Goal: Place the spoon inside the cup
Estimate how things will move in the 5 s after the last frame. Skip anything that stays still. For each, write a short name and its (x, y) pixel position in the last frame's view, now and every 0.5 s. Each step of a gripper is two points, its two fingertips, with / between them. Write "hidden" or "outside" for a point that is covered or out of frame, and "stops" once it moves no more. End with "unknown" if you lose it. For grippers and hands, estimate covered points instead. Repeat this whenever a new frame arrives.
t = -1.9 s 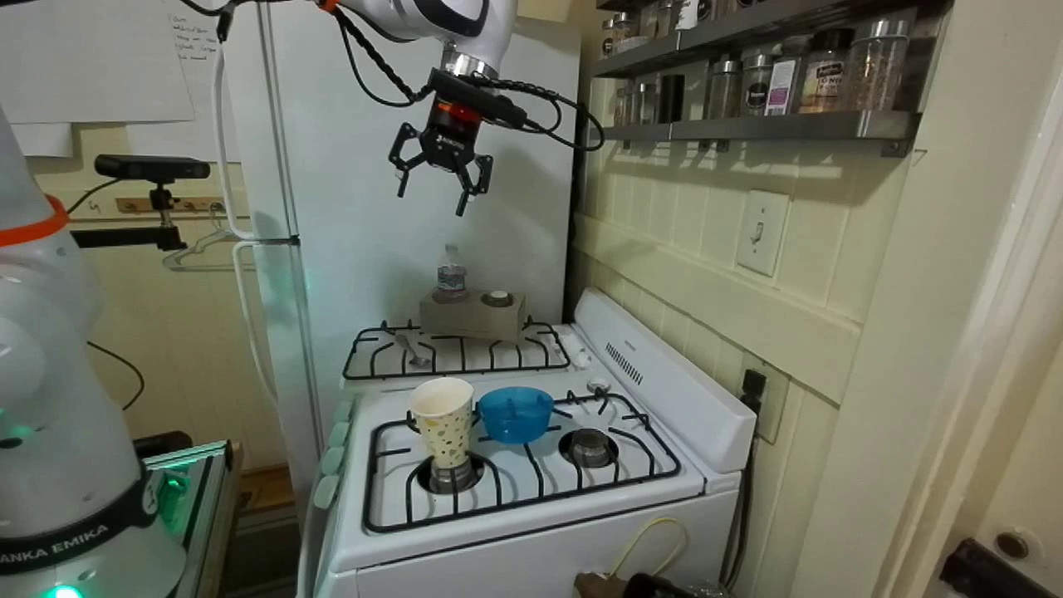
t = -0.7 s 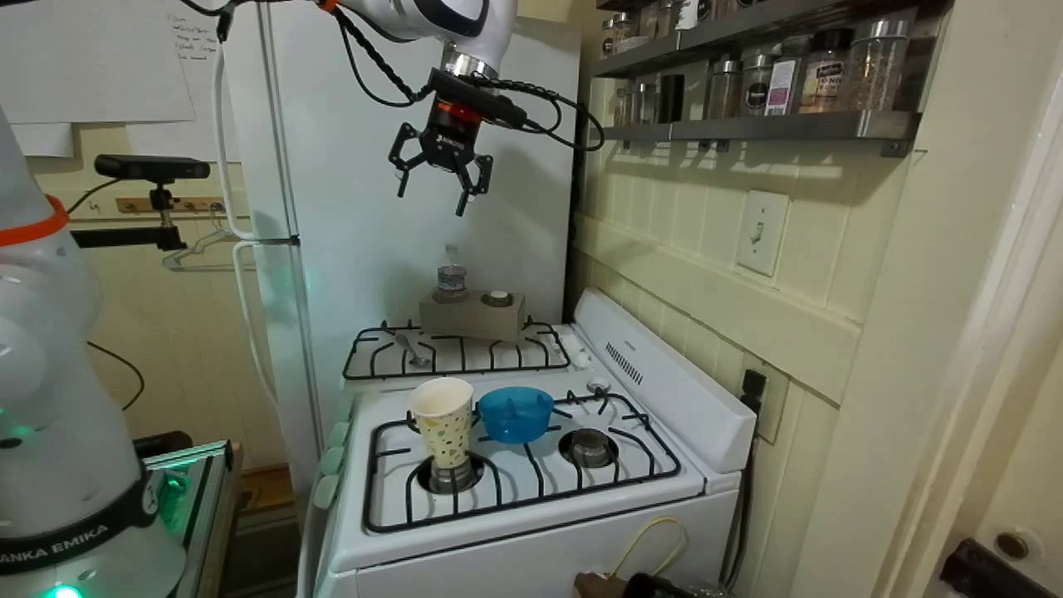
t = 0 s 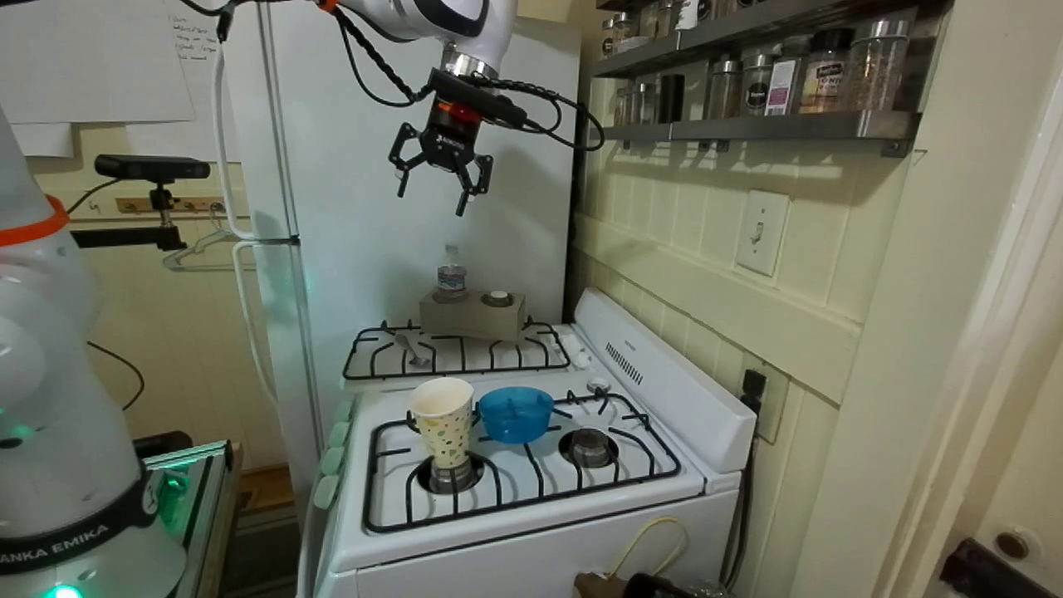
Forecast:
gripper: (457, 217)/(403, 200) (436, 233)/(386, 209) (405, 279)/(365, 249) (370, 317)/(340, 284) (373, 318)/(354, 284) (371, 335)/(368, 301) (372, 347)/(368, 316) (388, 350)/(385, 317) (404, 364)/(384, 329) stops

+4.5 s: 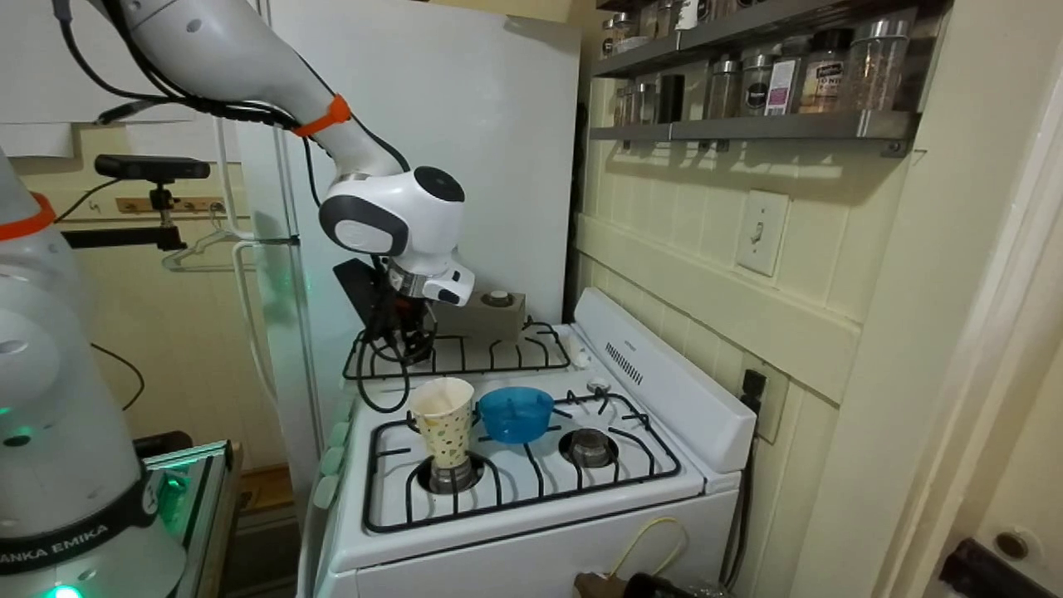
gripper: (407, 365)/(385, 330) (412, 364)/(393, 329) (409, 368)/(395, 338) (426, 374)/(415, 351) (423, 371)/(413, 350) (420, 363)/(416, 354) (420, 365)/(413, 351) (420, 368)/(415, 356) stops

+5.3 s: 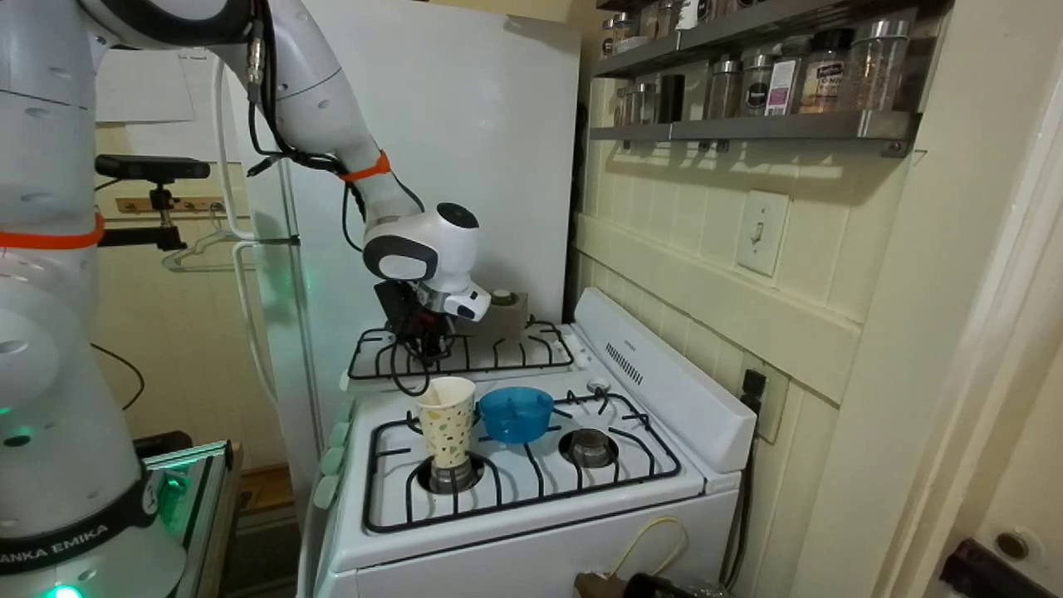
gripper: (426, 367)/(424, 362) (425, 359)/(423, 356) (416, 365)/(414, 361) (418, 377)/(417, 373) (427, 387)/(426, 383) (425, 377)/(425, 373) (423, 354)/(422, 349) (403, 358)/(387, 337) (392, 381)/(353, 358) (405, 391)/(353, 379) (410, 392)/(356, 383)

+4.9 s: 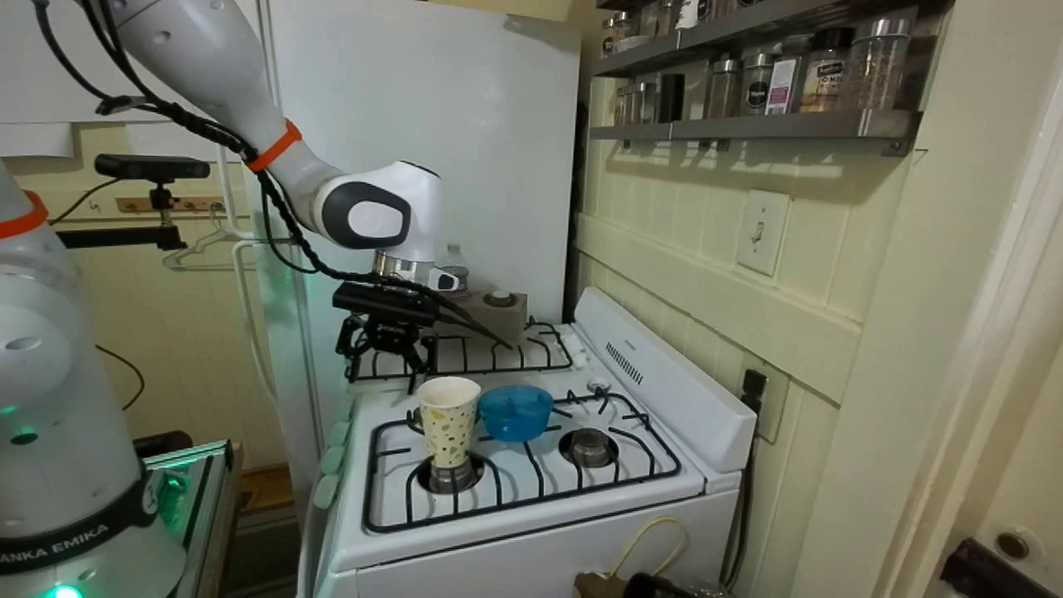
metal spoon: (422, 375) (422, 375) (422, 376) (422, 378) (422, 380) (421, 372) (424, 355) (434, 326) (444, 315) (448, 327) (451, 342)
gripper: (409, 393)/(355, 383) (437, 370)/(385, 374) (440, 375)/(392, 383) (439, 398)/(409, 403) (433, 396)/(427, 397) (429, 381)/(424, 382) (425, 350)/(420, 351) (441, 308)/(436, 308) (448, 293)/(443, 293) (468, 307)/(462, 307) (463, 320)/(457, 319)

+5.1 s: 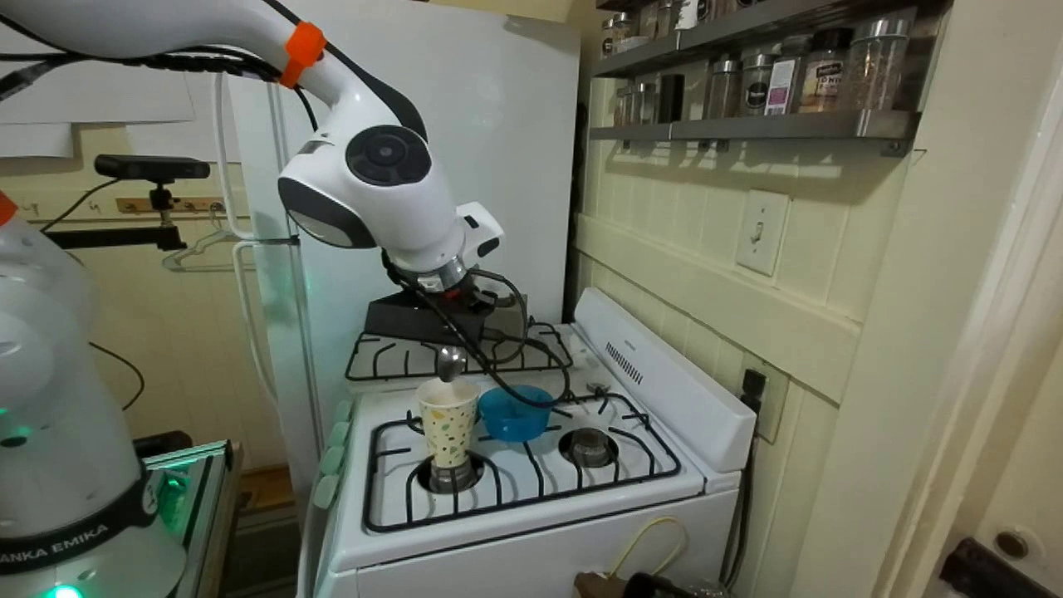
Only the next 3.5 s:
metal spoon: (452, 346) (453, 353) (448, 370) (445, 389) hidden hidden hidden (452, 422)
gripper: (464, 326)/(458, 325) (465, 332)/(459, 332) (460, 340)/(454, 339) (450, 355)/(444, 354) (452, 374)/(446, 374) (458, 384)/(441, 383) (485, 382)/(435, 381) (498, 359)/(436, 367)

